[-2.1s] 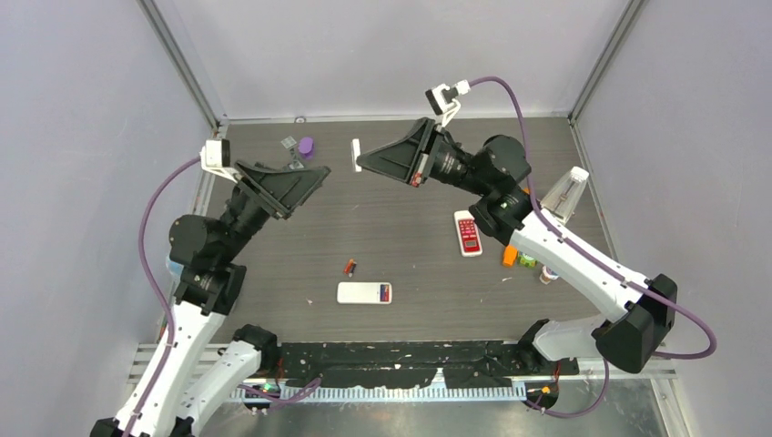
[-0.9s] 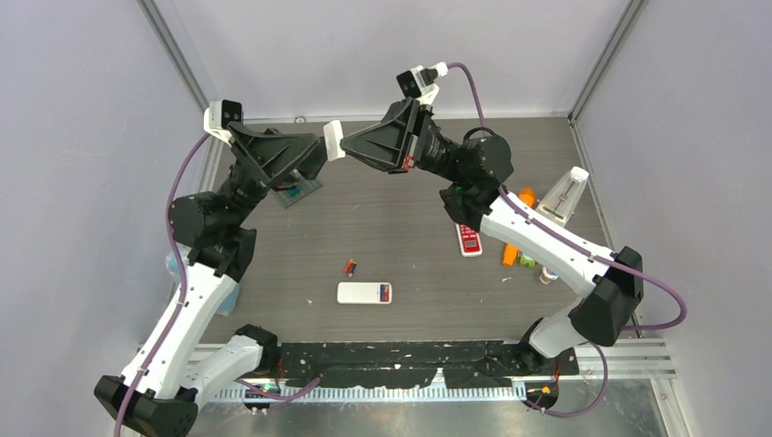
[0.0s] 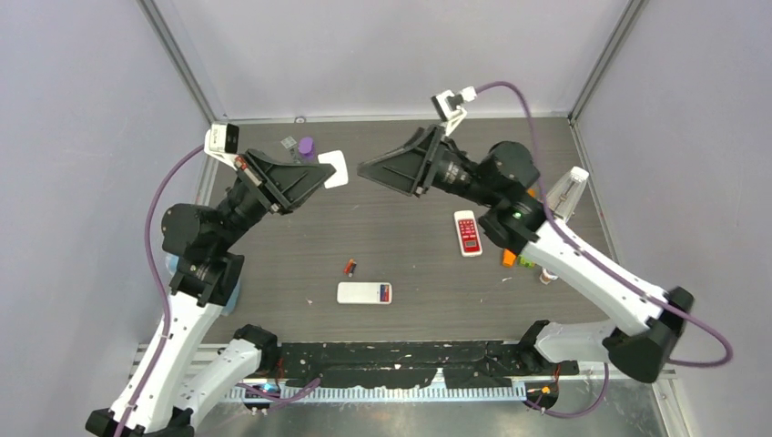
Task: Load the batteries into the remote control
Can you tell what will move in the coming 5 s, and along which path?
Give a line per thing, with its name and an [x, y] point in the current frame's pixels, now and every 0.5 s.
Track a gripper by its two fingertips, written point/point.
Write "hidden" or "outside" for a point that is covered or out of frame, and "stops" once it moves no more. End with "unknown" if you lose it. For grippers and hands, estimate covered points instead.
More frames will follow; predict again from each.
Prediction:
white battery cover: [333, 169] [357, 210] [359, 234] [359, 236] [359, 238] [359, 239] hidden hidden hidden hidden hidden
robot's left gripper: [335, 163]/[334, 162] [358, 206]/[358, 205] [361, 230]/[361, 230] [361, 233]/[361, 233] [361, 235]/[361, 235] [361, 236]/[361, 235] [346, 242]/[359, 236] [312, 283]/[335, 271] [298, 283]/[319, 268] stops
robot's right gripper: [358, 168]/[358, 164] [363, 242]/[380, 198] [366, 256]/[377, 210] [361, 256]/[369, 217] [359, 254]/[366, 221] [361, 253]/[366, 225] [369, 263]/[373, 237] [386, 299]/[385, 278] [386, 301]/[383, 281] [390, 301]/[387, 281] [392, 300]/[390, 281]

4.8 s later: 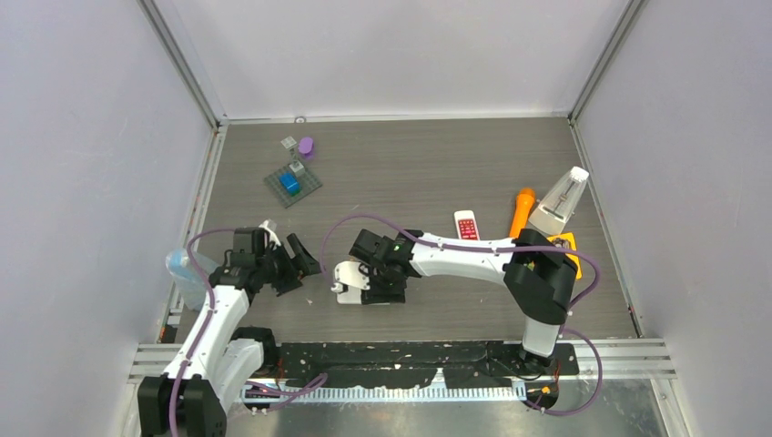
robot's left gripper: [302, 282]/[322, 267] [304, 281]/[324, 267] [306, 281]/[325, 267] [308, 282]/[327, 268] [308, 281]/[327, 267] [311, 289]/[329, 274] [319, 289]/[335, 274] [326, 291]/[341, 278] [330, 294]/[342, 284] [335, 301]/[342, 295] [338, 301]/[342, 297]
robot's right gripper: [392, 300]/[389, 280] [393, 301]/[390, 282] [391, 301]/[388, 282] [391, 301]/[388, 280] [390, 302]/[387, 273] [383, 275]/[396, 254] [385, 287]/[397, 284] [382, 291]/[392, 290] [380, 292]/[394, 291] [378, 292]/[389, 293] [377, 291]/[387, 292]

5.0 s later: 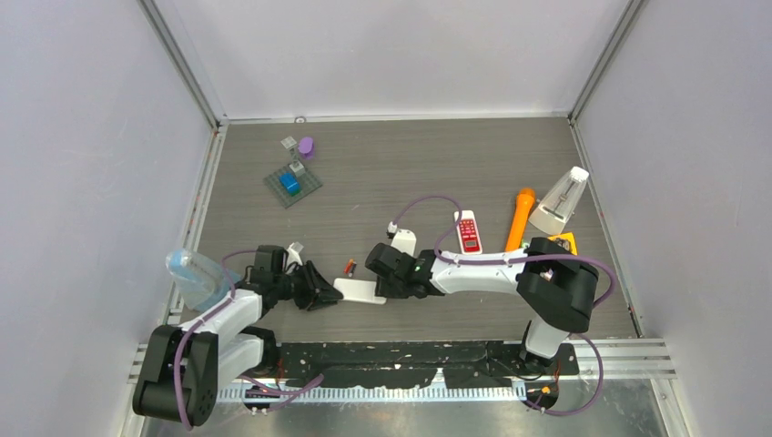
white battery cover: [378, 292] [379, 291] [378, 286] [377, 284] [376, 286] [376, 286] [375, 282] [357, 240] [338, 222] [332, 223] [333, 230]
white remote with grey keypad: [359, 291] [361, 290] [360, 285] [359, 282] [358, 283] [358, 284] [356, 276] [343, 224] [335, 199] [332, 199] [331, 205]
robot's left gripper: [338, 301]/[343, 297] [340, 300]/[343, 296] [342, 298]/[345, 293] [320, 275]/[341, 264] [292, 274]/[317, 259] [280, 271]/[305, 253] [281, 268]/[307, 250] [302, 234]/[324, 220] [318, 197]/[329, 190] [311, 188]/[317, 182] [329, 190]/[332, 183]
robot's right gripper: [377, 291]/[387, 292] [377, 290]/[387, 290] [375, 273]/[386, 275] [355, 270]/[386, 254] [367, 299]/[377, 267] [363, 294]/[369, 271] [363, 291]/[369, 272] [346, 220]/[356, 211] [332, 211]/[337, 207] [328, 210]/[332, 210] [329, 219]/[332, 219]

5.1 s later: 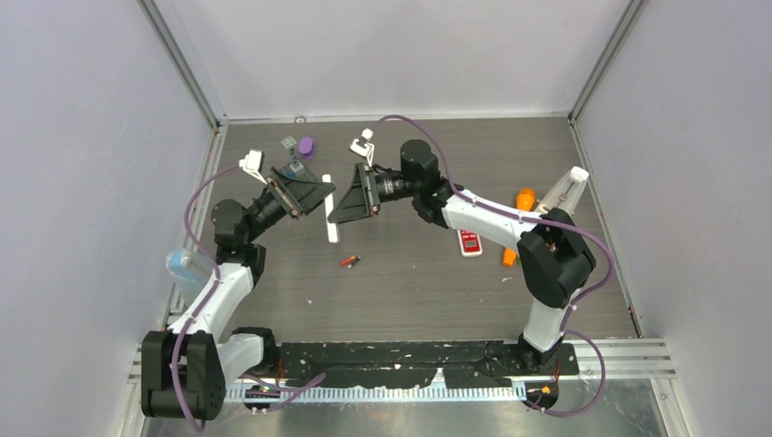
white remote with grey keypad: [330, 208] [328, 206] [320, 208] [297, 230] [294, 226] [293, 227] [292, 220] [296, 231] [316, 256] [322, 261] [324, 260]
robot's left gripper: [332, 189]/[333, 183] [336, 185]/[333, 181] [317, 188]/[328, 182] [288, 220]/[304, 211] [283, 219]/[299, 211] [284, 222]/[299, 214] [283, 218]/[298, 209] [285, 225]/[303, 220] [308, 241]/[327, 240] [312, 244]/[331, 240] [303, 246]/[334, 238]
robot's right gripper: [329, 220]/[331, 222] [326, 218]/[328, 221] [365, 206]/[386, 211] [415, 216]/[445, 220] [427, 209]/[456, 216] [428, 206]/[457, 214] stops

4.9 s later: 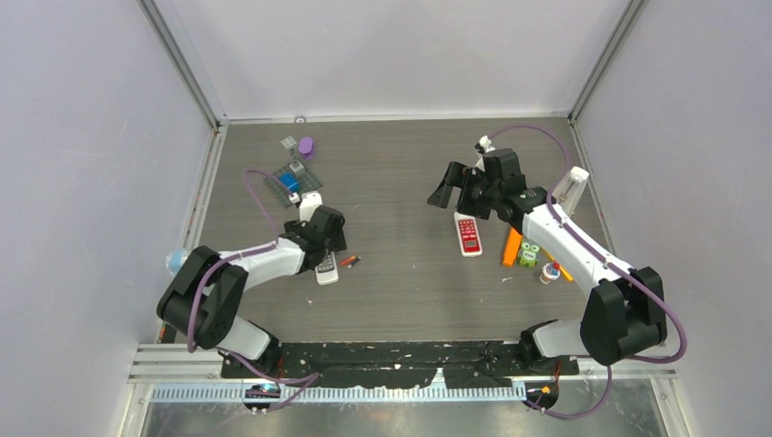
red and white remote: [468, 233] [468, 233] [468, 233] [467, 231] [421, 187] [389, 160] [380, 166] [369, 174] [361, 187] [360, 201] [353, 204]
white battery cover: hidden hidden hidden hidden hidden hidden hidden [374, 155] [374, 172] [375, 190] [366, 191]
robot's left gripper: [304, 246]/[334, 238] [297, 239]/[330, 230] [304, 222]/[337, 216] [309, 224]/[343, 218] [338, 215]/[365, 214] [381, 176]/[391, 181] [389, 184]/[393, 187] [363, 194]/[375, 210] [348, 191]/[360, 214] [343, 202]/[353, 226] [339, 200]/[359, 228]
robot's right gripper: [431, 201]/[459, 209] [446, 212]/[477, 217] [455, 238]/[487, 238] [460, 236]/[480, 236] [416, 189]/[428, 194] [380, 162]/[378, 166] [377, 164]/[376, 166] [389, 155]/[405, 152] [372, 185]/[398, 180] [373, 194]/[376, 194] [364, 192]/[368, 192]

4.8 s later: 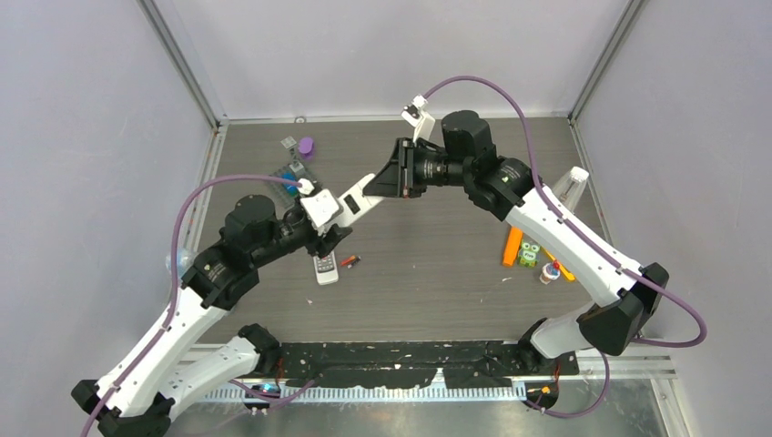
red and white remote: [355, 203] [349, 206] [350, 198] [350, 190] [348, 186] [353, 190] [358, 196] [359, 200] [340, 212] [320, 211] [299, 211]
white battery cover: [367, 190] [364, 193] [367, 184] [368, 178] [368, 175] [373, 181] [380, 188] [388, 191] [387, 235] hidden hidden
robot's left gripper: [339, 206]/[353, 228] [332, 187]/[362, 219] [315, 184]/[342, 189] [342, 189]/[345, 185] [345, 182]/[343, 180] [348, 184]/[348, 182] [357, 193]/[358, 190] [354, 199]/[357, 196] [344, 209]/[348, 207] [326, 212]/[332, 211] [302, 205]/[307, 204]
robot's right gripper: [365, 191]/[369, 191] [364, 195]/[368, 195] [364, 191]/[367, 191] [368, 176]/[370, 176] [367, 172]/[368, 173] [372, 176]/[373, 177] [387, 183]/[391, 188] [389, 188]/[390, 189] [400, 203]/[400, 203] [399, 241]/[405, 241] [348, 263]/[364, 251]

